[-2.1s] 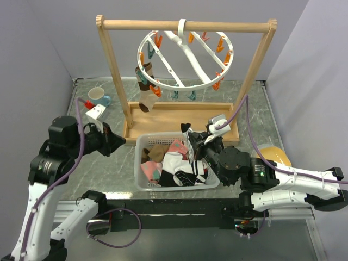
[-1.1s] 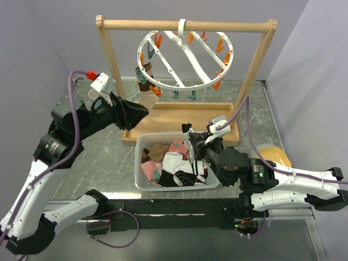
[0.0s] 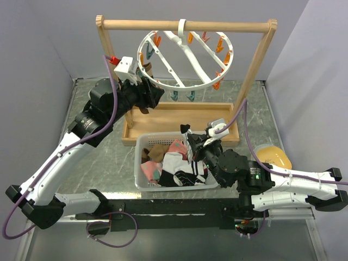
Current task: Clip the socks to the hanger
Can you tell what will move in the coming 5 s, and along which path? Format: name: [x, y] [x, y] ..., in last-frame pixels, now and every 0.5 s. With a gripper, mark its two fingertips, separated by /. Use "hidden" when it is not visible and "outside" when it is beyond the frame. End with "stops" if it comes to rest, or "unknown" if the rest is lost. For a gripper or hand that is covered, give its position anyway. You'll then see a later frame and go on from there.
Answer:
robot's left gripper: [148, 87]/[163, 90] [147, 85]/[160, 87] [145, 85]/[156, 86] [144, 85]/[154, 86] [145, 85]/[153, 86] [147, 85]/[152, 86] [147, 85]/[153, 86] [140, 92]/[149, 93] [148, 90]/[159, 92] [150, 85]/[161, 87] [152, 85]/[159, 86]

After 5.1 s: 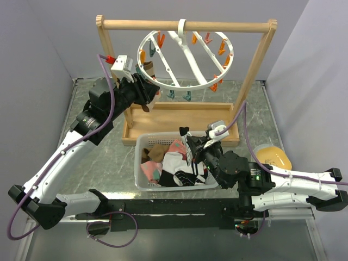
white striped sock with black trim: [187, 145] [182, 143] [172, 138] [165, 125] [167, 119] [166, 117] stops
robot's right gripper: [188, 136]/[188, 136] [187, 135]/[187, 135] [172, 127]/[172, 127] [162, 115]/[162, 115] [165, 108]/[165, 108] [165, 106]/[165, 106] [165, 103]/[165, 103] stops

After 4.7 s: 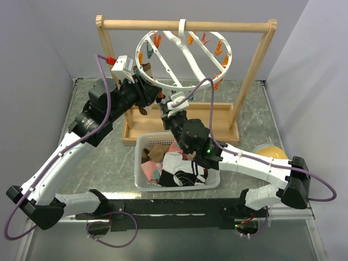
white striped sock with black trim: [166, 114] [166, 114] [166, 113] [168, 114] [169, 116] [170, 127] stops
brown and beige sock: [146, 89] [146, 89] [146, 89] [146, 89] [147, 89] [145, 93] [141, 106] [145, 98] stops
robot's left gripper: [156, 88]/[161, 88] [156, 88]/[161, 88] [156, 88]/[161, 88] [156, 88]/[161, 88] [157, 88]/[161, 88] [163, 93]/[166, 94] [166, 94]/[169, 97] stops
robot's right gripper: [163, 103]/[163, 103] [162, 103]/[162, 103] [162, 100]/[162, 100] [165, 108]/[165, 108] [169, 106]/[169, 106] [169, 119]/[169, 119] stops

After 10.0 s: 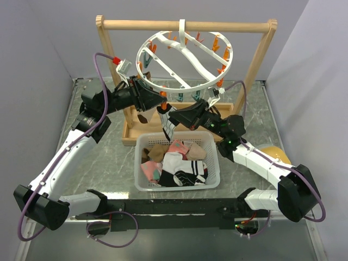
white striped sock with black trim: [168, 121] [168, 120] [168, 120] [166, 120] [166, 114] [162, 111] [158, 105] [161, 106] [161, 106] [157, 102] [152, 97]
brown and beige sock: [146, 98] [146, 98] [146, 97] [147, 97] [147, 94] [148, 92] [150, 86] [150, 85] [149, 86] [149, 84] [151, 79]
robot's left gripper: [165, 97]/[167, 98] [165, 97]/[167, 98] [165, 96]/[167, 98] [161, 97]/[167, 102] [150, 95]/[161, 98] [136, 82]/[152, 82] [128, 75]/[145, 71] [124, 90]/[140, 90] [151, 105]/[156, 116] [172, 100]/[178, 111] [144, 87]/[162, 90]
robot's right gripper: [170, 112]/[170, 112] [170, 109]/[170, 109] [170, 109]/[170, 109] [170, 108]/[170, 108] [172, 116]/[176, 110] [174, 126]/[183, 120] [189, 117]/[198, 112] [200, 107]/[211, 102] [217, 80]/[231, 77] [221, 70]/[235, 68] [212, 78]/[220, 76]

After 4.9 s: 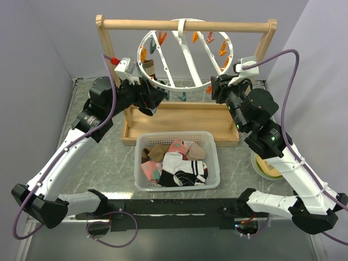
white striped sock with black trim: [153, 98] [149, 96] [147, 93] [145, 89] [146, 85] [147, 88] stops
brown and beige sock: [150, 82] [153, 68] [157, 64] [161, 61] [165, 59] [163, 62] [161, 64] [160, 63] [159, 63] [160, 65] [161, 65]
robot's left gripper: [150, 89]/[166, 93] [132, 80]/[150, 78] [129, 90]/[146, 94] [150, 132]/[152, 141] [147, 153]/[144, 161] [137, 148]/[138, 153] [124, 121]/[133, 130] [139, 105]/[149, 113] [142, 91]/[161, 97] [146, 88]/[161, 92] [154, 89]/[156, 90]
robot's right gripper: [212, 77]/[222, 75] [201, 84]/[206, 83] [190, 89]/[194, 87] [185, 88]/[188, 86] [185, 88]/[188, 86] [187, 88]/[191, 86] [189, 88]/[193, 86] [186, 87]/[189, 85] stops

